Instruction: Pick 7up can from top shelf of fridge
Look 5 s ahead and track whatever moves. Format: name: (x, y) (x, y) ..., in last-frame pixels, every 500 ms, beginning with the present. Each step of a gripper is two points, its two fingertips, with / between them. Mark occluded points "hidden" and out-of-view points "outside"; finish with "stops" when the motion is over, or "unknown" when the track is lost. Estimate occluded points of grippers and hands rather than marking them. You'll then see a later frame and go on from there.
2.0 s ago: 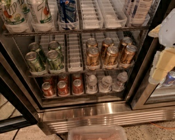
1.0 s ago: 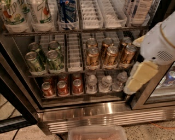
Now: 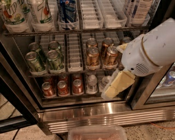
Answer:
robot gripper with yellow fingers: (104, 97)/(117, 48) (82, 99)/(105, 47) (62, 94)/(93, 42) (50, 88)/(85, 37) (47, 85)/(82, 35) (32, 78)/(74, 30) (15, 72)/(64, 28) (8, 69)/(63, 30) (1, 66)/(62, 32) (1, 66)/(61, 31) (0, 66)/(58, 29)

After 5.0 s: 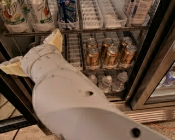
robot gripper with yellow fingers: (0, 66)/(58, 29) (6, 51)/(56, 20) (12, 37)/(54, 10) (16, 29)/(52, 6) (19, 27)/(53, 6) (18, 27)/(51, 7) (17, 24)/(48, 6) (16, 20)/(47, 4) (17, 18)/(48, 3) (16, 22)/(48, 6) (11, 28)/(48, 8)

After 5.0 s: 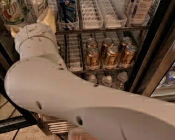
robot gripper with yellow fingers: (11, 28)/(48, 8) (11, 26)/(50, 7) (12, 24)/(51, 6) (14, 23)/(52, 8) (16, 21)/(52, 8) (16, 18)/(51, 6) (17, 14)/(50, 3) (21, 11)/(50, 2) (22, 10)/(51, 2) (24, 11)/(52, 3) (25, 11)/(52, 3)

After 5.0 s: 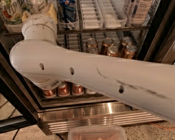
white 7up can: (40, 10) (39, 10) (39, 10) (38, 9) (37, 6) (36, 1) hidden hidden (43, 6) (42, 9) (42, 16)
robot gripper with yellow fingers: (25, 11)/(52, 3) (25, 11)/(51, 3) (25, 11)/(50, 2) (25, 11)/(49, 2) (23, 10)/(49, 0) (22, 4)/(47, 0) (23, 1)/(47, 0) (26, 4)/(50, 0) (29, 10)/(52, 0) (28, 15)/(53, 2) (28, 26)/(54, 9)

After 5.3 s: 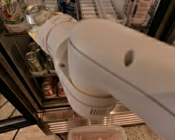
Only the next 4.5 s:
white 7up can: (42, 21) (45, 26) (46, 26) (46, 26) (61, 24) (82, 24) (86, 26) (91, 39) (93, 47) (92, 46)
robot gripper with yellow fingers: (28, 32)/(55, 13) (32, 37)/(58, 19) (33, 37)/(59, 19) (33, 37)/(59, 19) (49, 34)/(73, 16) (71, 32)/(92, 14) (75, 33)/(95, 15) (79, 44)/(99, 28) (81, 51)/(103, 36) (79, 50)/(102, 33)

